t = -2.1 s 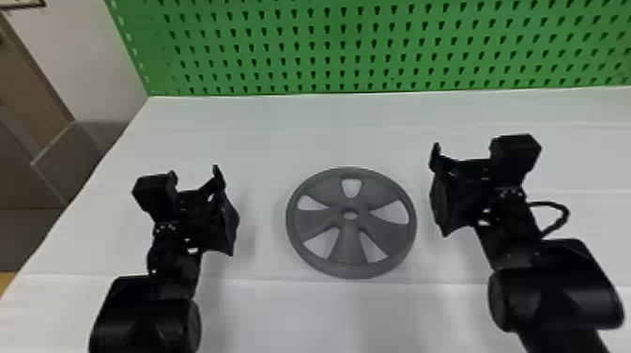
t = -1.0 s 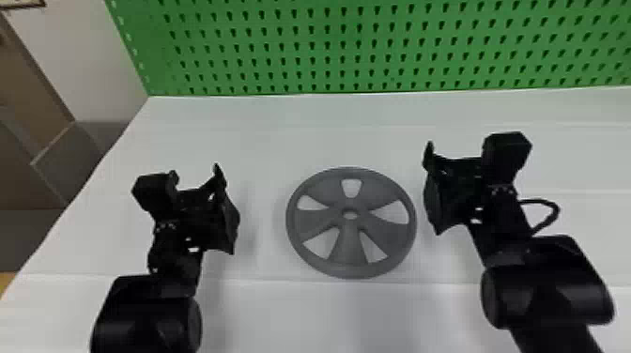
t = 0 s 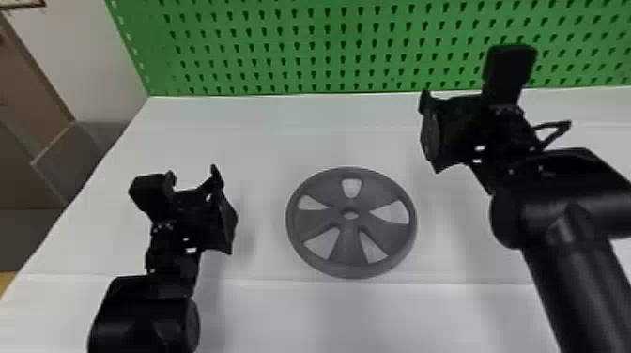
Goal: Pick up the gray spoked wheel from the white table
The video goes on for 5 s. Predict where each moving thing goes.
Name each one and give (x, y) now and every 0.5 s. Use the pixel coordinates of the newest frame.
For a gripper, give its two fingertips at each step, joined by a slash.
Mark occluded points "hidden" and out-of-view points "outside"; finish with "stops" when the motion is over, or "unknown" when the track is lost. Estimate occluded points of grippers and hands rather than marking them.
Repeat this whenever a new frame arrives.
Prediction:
left gripper: (171, 172)/(213, 165) (171, 173)/(213, 166) (170, 171)/(212, 165) (170, 170)/(212, 164) (176, 166)/(218, 160) (182, 162)/(224, 157) (187, 160)/(228, 155) (187, 159)/(229, 154) stops
right gripper: (425, 91)/(490, 90) (425, 61)/(491, 59) (418, 85)/(481, 85) (410, 108)/(471, 110) (415, 138)/(474, 140) (420, 167)/(477, 169) (423, 186)/(479, 188) (425, 189)/(480, 192) (426, 192)/(481, 195) (403, 188)/(457, 190) (389, 191)/(442, 193)

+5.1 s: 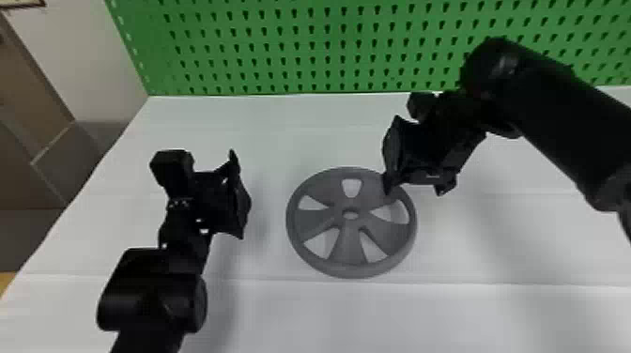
left gripper: (189, 155)/(232, 150) (189, 154)/(232, 149) (189, 154)/(232, 150) (189, 154)/(232, 150) (189, 154)/(232, 150) (190, 153)/(232, 149) (190, 153)/(232, 149) (192, 151)/(234, 147) (197, 147)/(238, 144) stops
right gripper: (386, 192)/(440, 194) (386, 195)/(440, 197) (386, 195)/(440, 197) (386, 198)/(438, 192) (385, 199)/(435, 187) (386, 202)/(434, 189) (387, 208)/(435, 195) (390, 214)/(437, 202) (390, 218)/(438, 209) (388, 218)/(435, 211) (390, 219)/(430, 213)

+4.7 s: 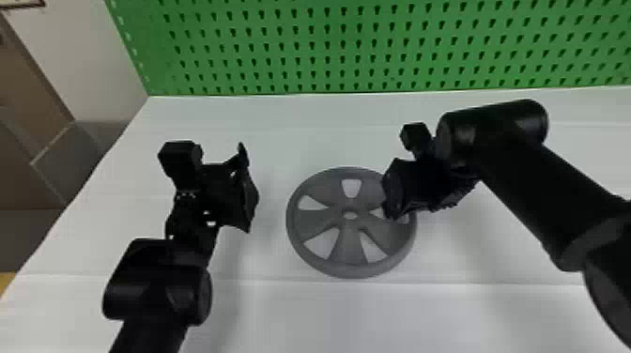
gray spoked wheel: (351, 221) (351, 221) (351, 221) (348, 223) (351, 238) (354, 229) (356, 221) (370, 203) (374, 185) (374, 180) (377, 139)
left gripper: (199, 146)/(241, 143) (199, 146)/(241, 143) (199, 146)/(241, 143) (199, 146)/(241, 143) (198, 146)/(240, 143) (197, 147)/(238, 144) (195, 148)/(237, 145) (193, 151)/(236, 147) (192, 151)/(235, 147) (191, 151)/(234, 147) (184, 151)/(228, 147)
right gripper: (387, 218)/(434, 211) (391, 220)/(428, 215) (397, 222)/(420, 218) (399, 224)/(414, 221) (399, 226)/(411, 223) (402, 219)/(413, 216) (404, 211)/(415, 209) (415, 191)/(427, 189) (434, 177)/(447, 175) (433, 176)/(446, 173) (432, 143)/(445, 141)

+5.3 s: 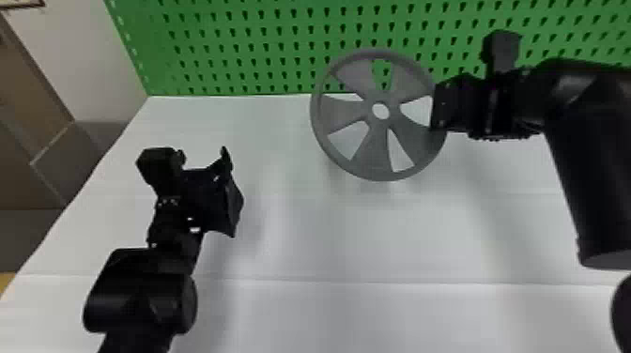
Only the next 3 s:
gray spoked wheel: (380, 113) (398, 100) (398, 108) (398, 115) stops
left gripper: (180, 151)/(224, 147) (169, 147)/(213, 142) (167, 143)/(212, 138) (168, 141)/(213, 136) (172, 141)/(216, 136) stops
right gripper: (432, 123)/(445, 122) (455, 99)/(467, 98) (461, 107)/(474, 107) (465, 113)/(479, 114) (467, 115)/(480, 116) stops

